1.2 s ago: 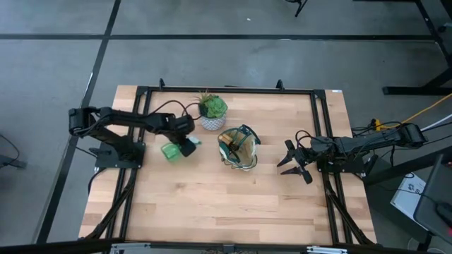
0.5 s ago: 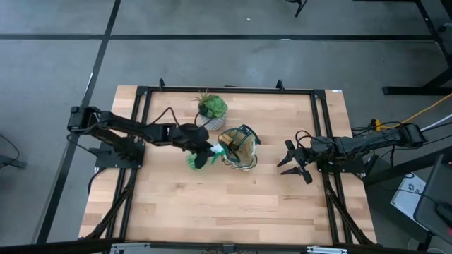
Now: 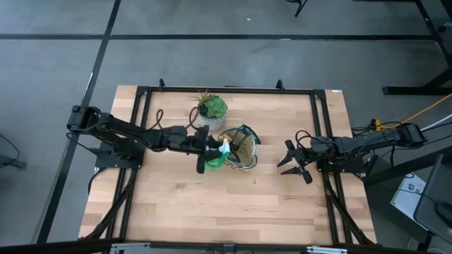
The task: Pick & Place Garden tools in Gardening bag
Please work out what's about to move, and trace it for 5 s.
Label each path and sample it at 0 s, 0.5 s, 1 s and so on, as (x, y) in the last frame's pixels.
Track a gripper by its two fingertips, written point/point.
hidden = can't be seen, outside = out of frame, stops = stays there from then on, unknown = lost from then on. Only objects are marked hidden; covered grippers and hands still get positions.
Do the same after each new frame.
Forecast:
green spray bottle: (217, 156) (233, 148) (243, 144) (243, 147) (244, 150) (245, 153) stops
robot's left gripper: (227, 148)/(227, 154) (237, 137)/(238, 144) (254, 131)/(255, 137) (252, 137)/(254, 143) (252, 142)/(254, 147) (253, 147)/(255, 153) (250, 144)/(253, 154) (230, 147)/(232, 158) (224, 149)/(224, 160) (205, 145)/(206, 156) (193, 138)/(196, 148)

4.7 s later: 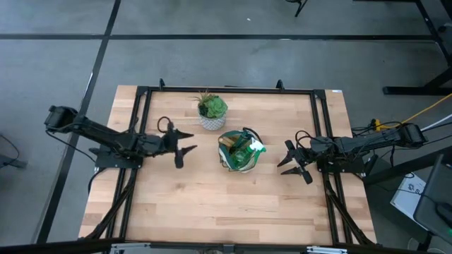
robot's left gripper: (195, 136)/(197, 146) (194, 145)/(194, 154) (192, 141)/(191, 151) (187, 139)/(186, 149) stops

